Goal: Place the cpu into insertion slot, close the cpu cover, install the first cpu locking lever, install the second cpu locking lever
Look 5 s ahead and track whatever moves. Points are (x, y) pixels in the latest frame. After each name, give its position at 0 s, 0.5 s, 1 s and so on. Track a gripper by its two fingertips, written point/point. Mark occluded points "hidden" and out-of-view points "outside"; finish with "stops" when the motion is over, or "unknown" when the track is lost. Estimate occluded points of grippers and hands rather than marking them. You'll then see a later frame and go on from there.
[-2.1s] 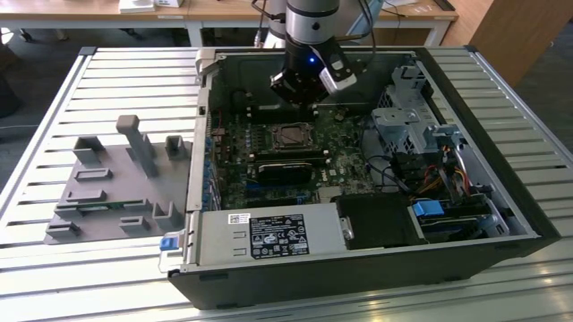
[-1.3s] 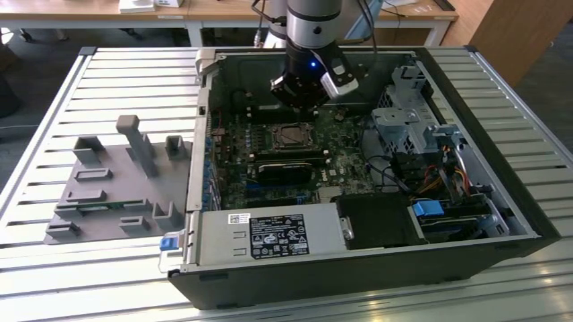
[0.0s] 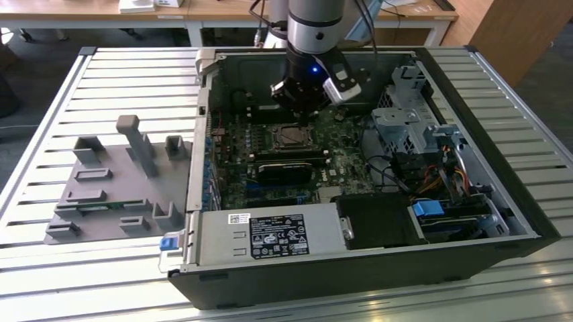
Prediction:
gripper: (302, 130)/(302, 130) (302, 133)/(302, 133) (303, 135)/(303, 135) (303, 137)/(303, 137) (302, 138)/(302, 138) (303, 140)/(303, 140) (303, 144)/(303, 144) (300, 145)/(299, 145) (293, 146)/(293, 146) (287, 146)/(287, 147) (286, 149)/(286, 149)

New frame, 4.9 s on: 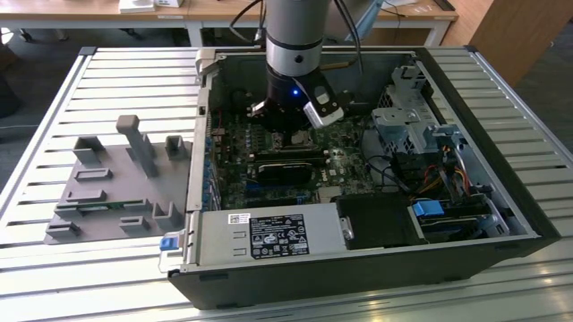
gripper: (286, 149)/(286, 149) (285, 150)/(285, 150) (284, 150)/(284, 150) (283, 150)/(283, 151) (282, 153)/(282, 153) (282, 155)/(281, 155) (282, 156)/(281, 156) stops

